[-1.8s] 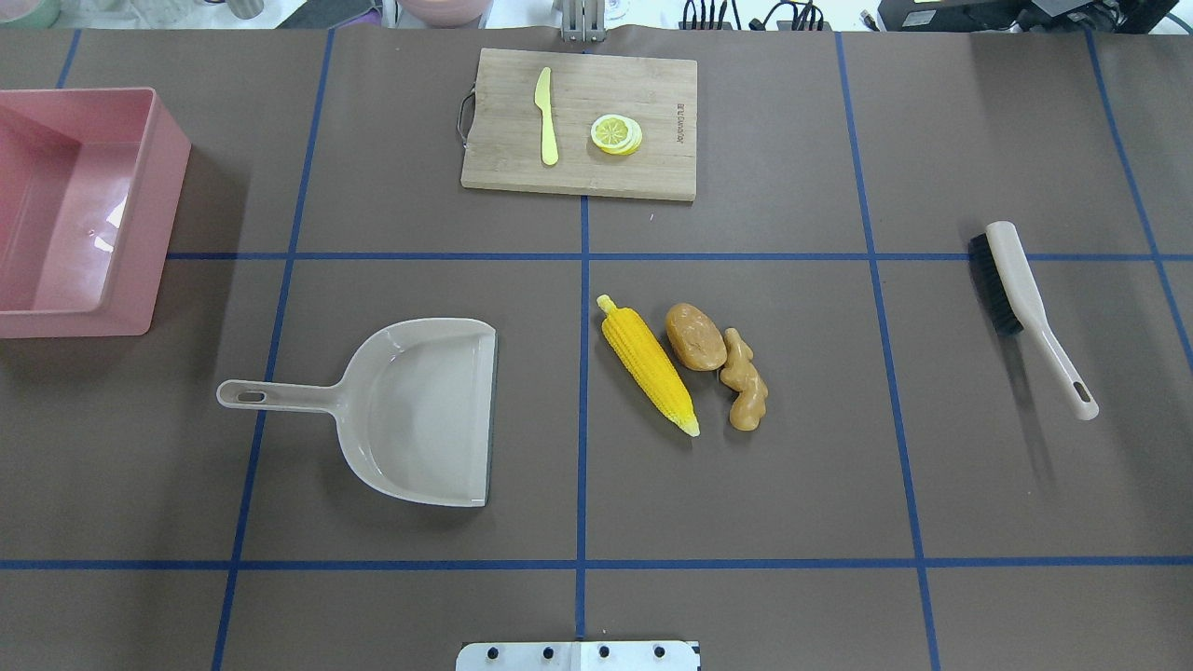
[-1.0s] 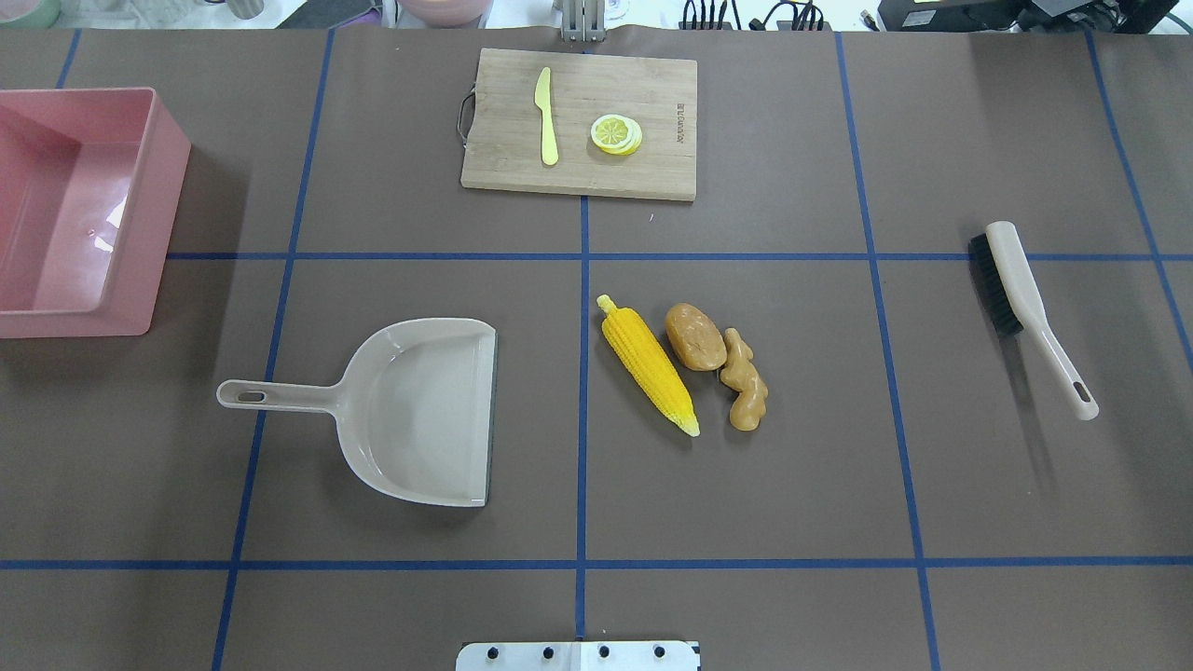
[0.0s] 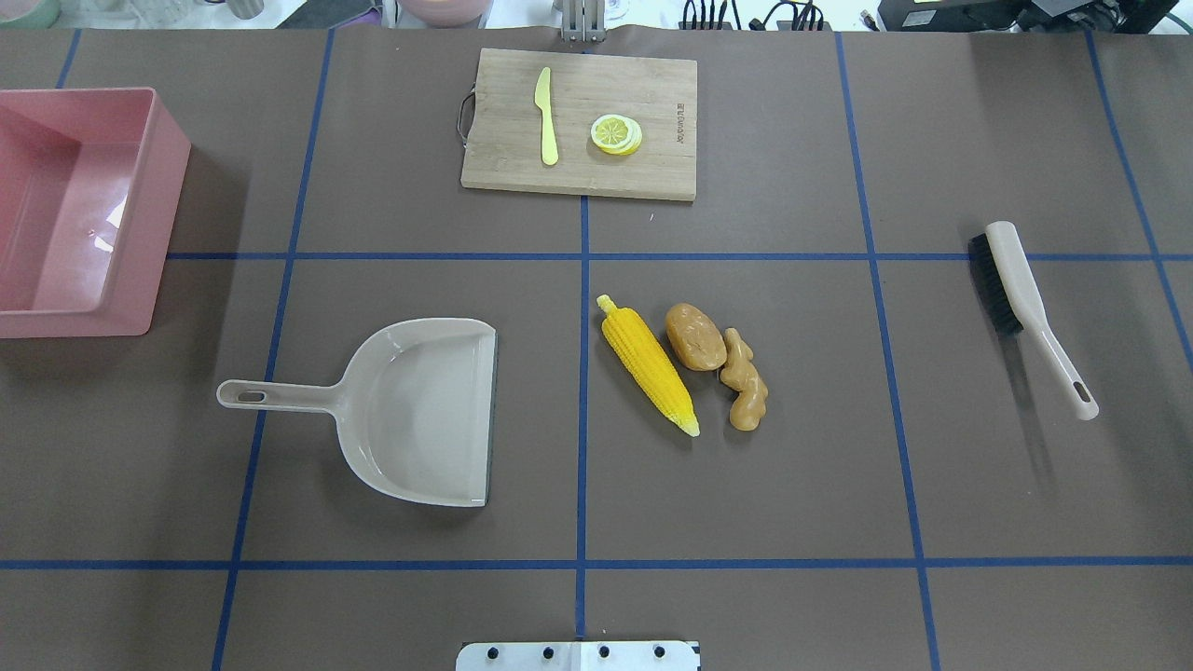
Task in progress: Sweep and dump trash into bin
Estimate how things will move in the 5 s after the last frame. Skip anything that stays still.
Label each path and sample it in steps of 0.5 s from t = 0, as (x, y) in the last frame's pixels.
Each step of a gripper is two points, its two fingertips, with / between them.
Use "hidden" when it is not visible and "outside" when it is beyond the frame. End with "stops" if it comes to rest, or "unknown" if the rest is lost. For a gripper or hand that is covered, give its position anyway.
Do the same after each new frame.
robot's left gripper: outside outside outside outside outside (31, 188)/(90, 226) (165, 245)/(216, 302) (280, 345)/(312, 413) (288, 348)/(305, 425) (303, 348)/(305, 422) (303, 353)/(301, 425)
robot's right gripper: outside outside (1120, 284)/outside (1082, 334)/(1159, 333) (1084, 377)/(1158, 377) (1072, 392)/(1144, 390) (1043, 388)/(1112, 384) (1036, 394)/(1104, 390) (1053, 400)/(1077, 399) (1050, 399)/(1071, 398) (1039, 388)/(1059, 387)

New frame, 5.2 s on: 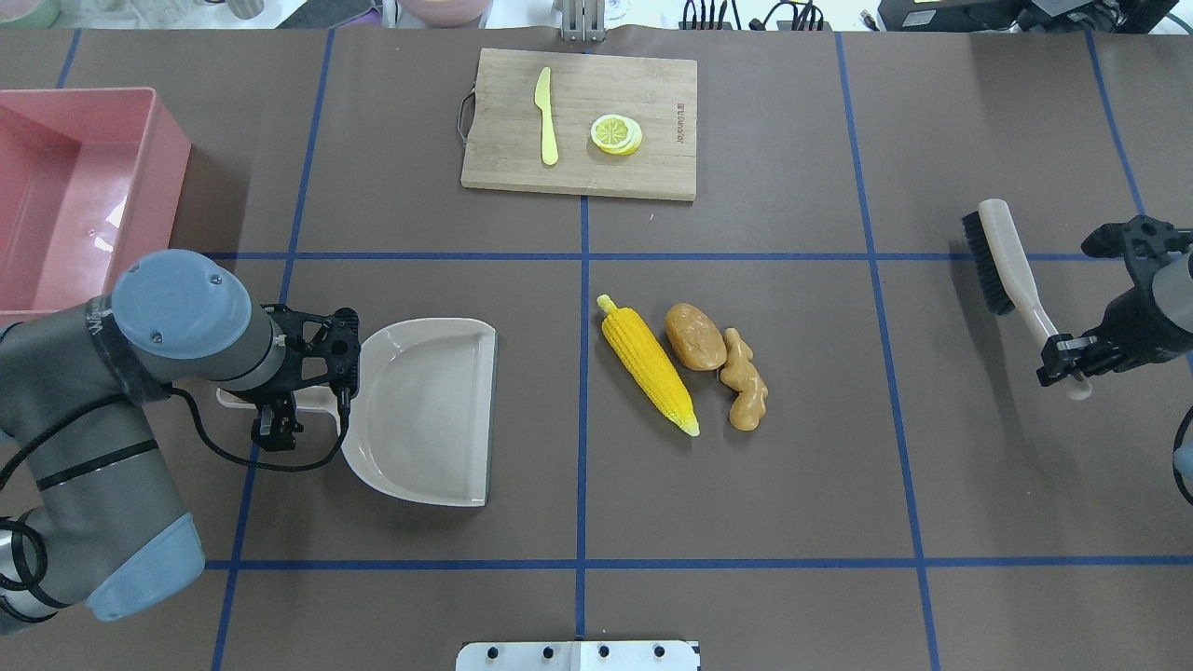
white dustpan: (395, 408) (395, 408) (395, 408) (395, 408) (395, 408) (395, 410) (403, 390) (422, 364) (464, 338) (492, 327) (511, 323)
white brush with black bristles: (1018, 285) (1010, 266) (1013, 248) (993, 225) (932, 221) (912, 239) (884, 275) (835, 310) (809, 338) (814, 354) (825, 384)
robot's left gripper: (301, 356)/(298, 427) (285, 365)/(281, 436) (284, 368)/(280, 439) (287, 373)/(283, 443) (293, 388)/(288, 449) (295, 398)/(291, 443) (282, 385)/(279, 411) (311, 357)/(308, 382) (362, 331)/(360, 355) (396, 318)/(394, 341) (413, 315)/(412, 338)
robot's right gripper: (1038, 381)/(1058, 380) (1027, 363)/(1047, 362) (1043, 351)/(1062, 352) (1033, 333)/(1052, 334) (974, 323)/(988, 322) (962, 349)/(972, 346) (925, 379)/(936, 380) (849, 411)/(861, 413) (831, 435)/(844, 437) (831, 450)/(843, 457) (836, 490)/(848, 497)

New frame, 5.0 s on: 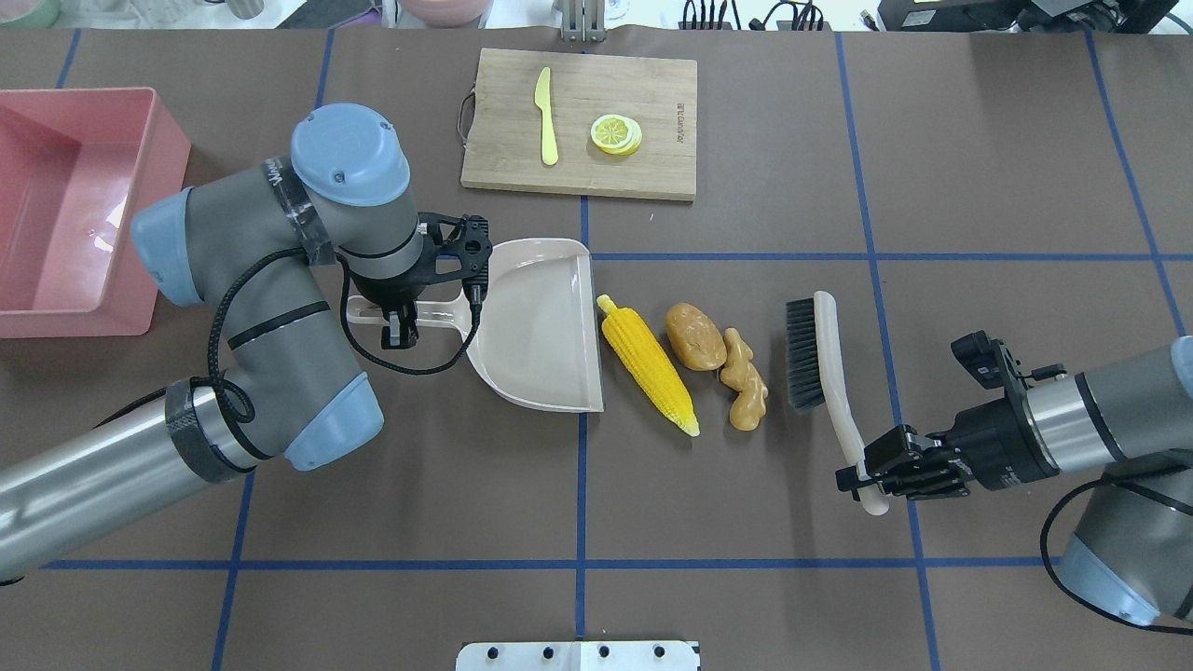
white brush with black bristles: (826, 388) (800, 437) (806, 453) (805, 458) (768, 457) (728, 446) (676, 425) (627, 409) (581, 396) (623, 332) (677, 265)
yellow corn cob: (647, 365) (647, 365) (647, 365) (647, 365) (643, 366) (624, 371) (597, 372) (551, 369) (524, 361) (535, 360) (533, 349)
brown potato: (695, 337) (695, 337) (695, 337) (695, 337) (683, 328) (663, 314) (631, 280) (621, 270) stops
ginger root: (744, 380) (744, 380) (744, 380) (744, 380) (715, 376) (680, 370) (632, 354) (591, 344) hidden (576, 337) (573, 329)
robot's right gripper: (836, 494)/(848, 501) (803, 541)/(815, 546) (810, 560)/(823, 563) (808, 567)/(821, 569) (770, 563)/(783, 565) (729, 552)/(742, 554) (668, 528)/(682, 530) (607, 517)/(624, 519) (557, 510)/(575, 512) (613, 440)/(631, 444) (694, 372)/(711, 373)

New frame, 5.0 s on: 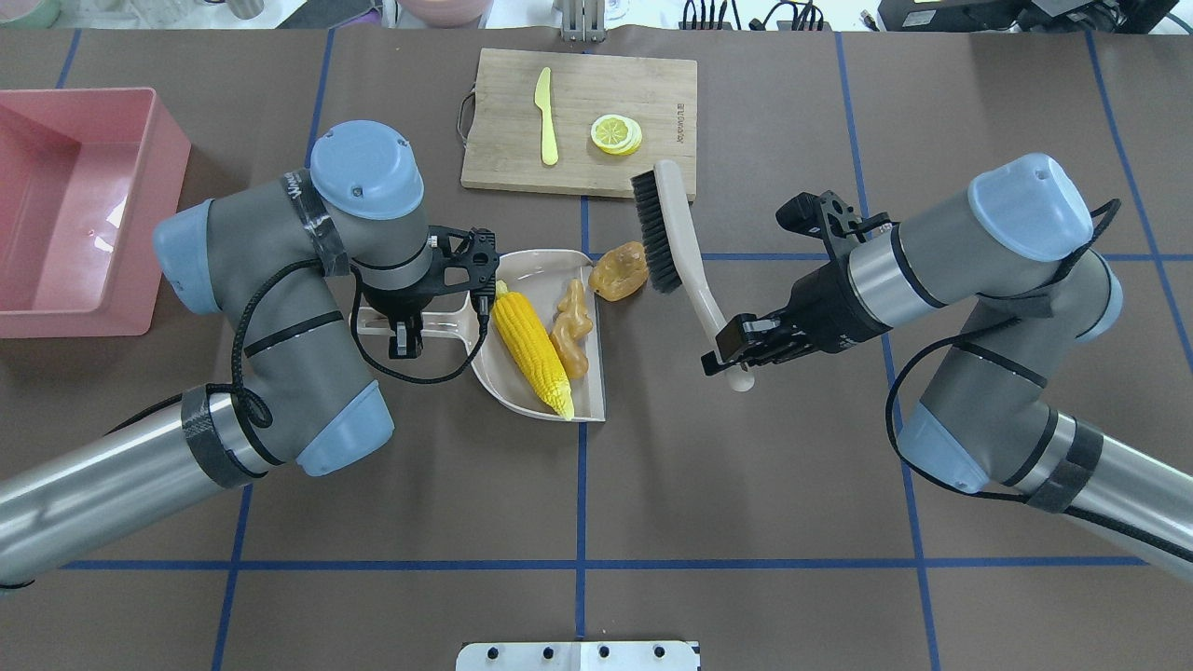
white dustpan: (513, 334) (506, 322) (500, 311) (505, 308) (505, 308) (506, 307) (511, 306) (524, 296) (544, 277) (563, 255) (563, 233)
white brush with black bristles: (682, 259) (697, 270) (709, 282) (697, 308) (664, 317) (607, 326) (583, 324) (589, 313) (619, 287) (669, 255) (695, 231)
yellow corn cob: (533, 349) (526, 338) (520, 328) (526, 326) (525, 327) (509, 332) (492, 334) (513, 326) (534, 307) (567, 283) (568, 263)
brown potato: (621, 270) (621, 270) (620, 271) (613, 274) (595, 285) (559, 291) (531, 293) (534, 279) (551, 253) (569, 227) (570, 205)
ginger root: (572, 328) (564, 316) (558, 306) (561, 304) (556, 305) (531, 311) (513, 326) (532, 321) (550, 303) (554, 280) (552, 263)
robot's left gripper: (418, 326)/(417, 349) (402, 309)/(402, 331) (404, 308)/(404, 330) (407, 307)/(407, 329) (407, 306)/(407, 328) (407, 305)/(407, 327) (412, 303)/(412, 325) (426, 298)/(426, 321) (448, 289)/(450, 312) (460, 277)/(463, 300) (461, 254)/(465, 277)
robot's right gripper: (700, 369)/(716, 370) (747, 368)/(760, 364) (753, 378)/(765, 375) (736, 400)/(749, 396) (690, 409)/(704, 406) (634, 421)/(650, 419) (604, 423)/(621, 422) (603, 420)/(621, 419) (635, 381)/(653, 381) (689, 352)/(707, 354) (727, 314)/(745, 319)

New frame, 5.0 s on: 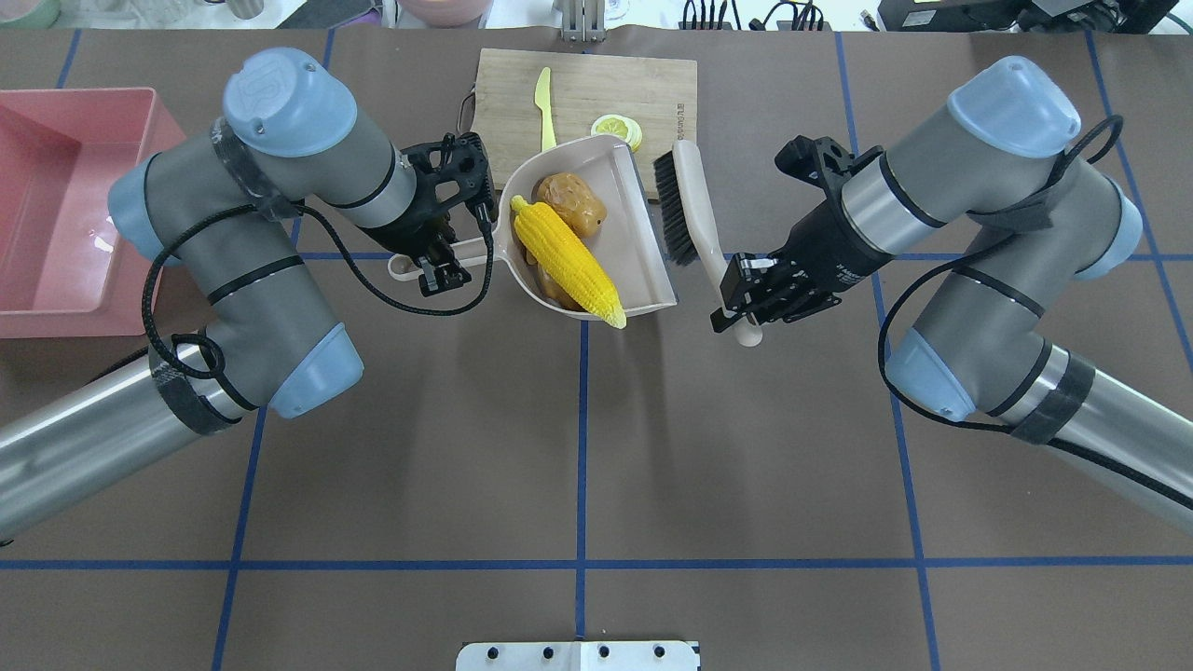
white dustpan: (563, 231) (568, 192) (494, 118) (362, 62) (227, 47) (121, 72) (26, 115) (0, 141) (0, 158) hidden hidden
white brush with black bristles: (697, 229) (836, 229) (972, 293) (1054, 337) (1063, 332) (1058, 322) (1054, 317) (1051, 313) stops
yellow corn cob: (569, 261) (570, 225) (494, 147) (365, 86) (231, 70) (123, 82) (26, 105) hidden hidden hidden hidden
brown potato: (570, 203) (569, 167) (485, 86) (350, 22) (216, 4) hidden hidden hidden hidden hidden hidden
ginger root: (552, 261) (554, 228) (478, 156) (352, 103) (227, 91) hidden hidden hidden hidden hidden hidden
robot's left gripper: (461, 252)/(466, 275) (465, 237)/(472, 260) (405, 184)/(413, 206) (268, 124)/(279, 148) (95, 114)/(108, 140) outside outside outside outside outside outside
robot's right gripper: (735, 311)/(752, 315) (847, 320)/(864, 324) (995, 388)/(1012, 389) (1092, 445)/(1111, 443) (1085, 424)/(1105, 423) (1081, 417)/(1101, 416) (1078, 413)/(1098, 413) (1071, 406)/(1091, 406) stops

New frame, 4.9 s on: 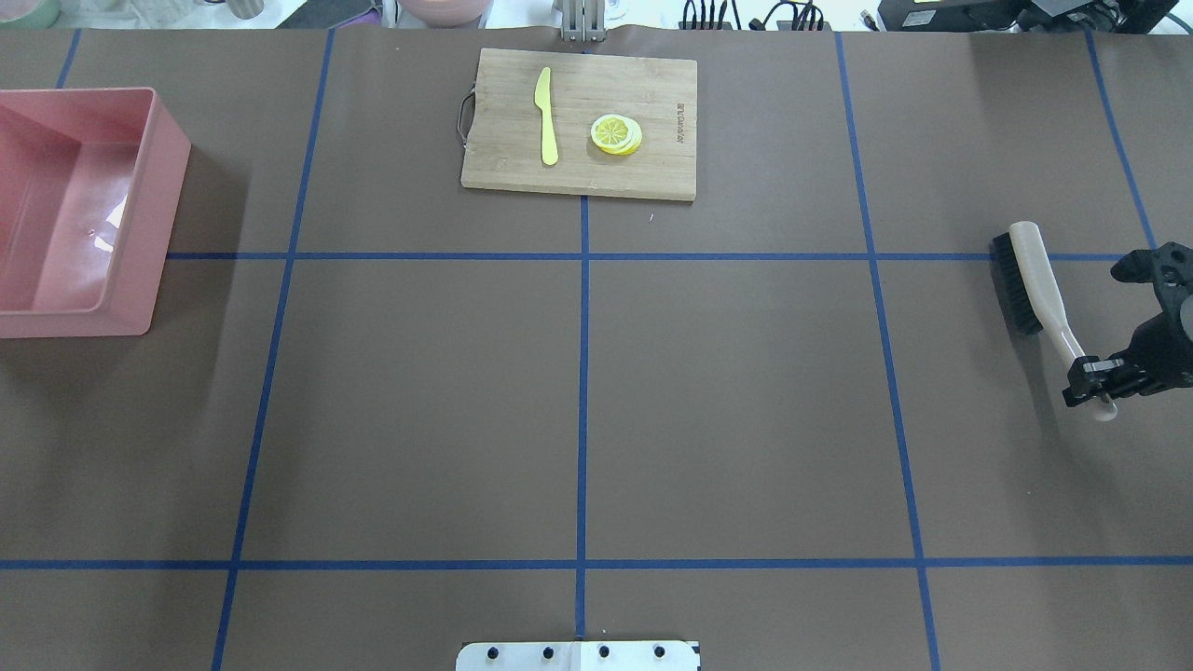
white dustpan: hidden hidden hidden hidden (0, 242) hidden hidden hidden hidden (51, 37) (239, 172)
yellow corn cob: hidden hidden hidden hidden (75, 168) (69, 182) (60, 205) stops
robot's left gripper: outside outside outside outside outside outside outside outside outside outside (122, 195)/(125, 220)
robot's right gripper: (1065, 401)/(1085, 401) (1057, 400)/(1098, 399) (1064, 389)/(1133, 389) (1101, 329)/(1175, 324) outside outside outside outside outside outside outside

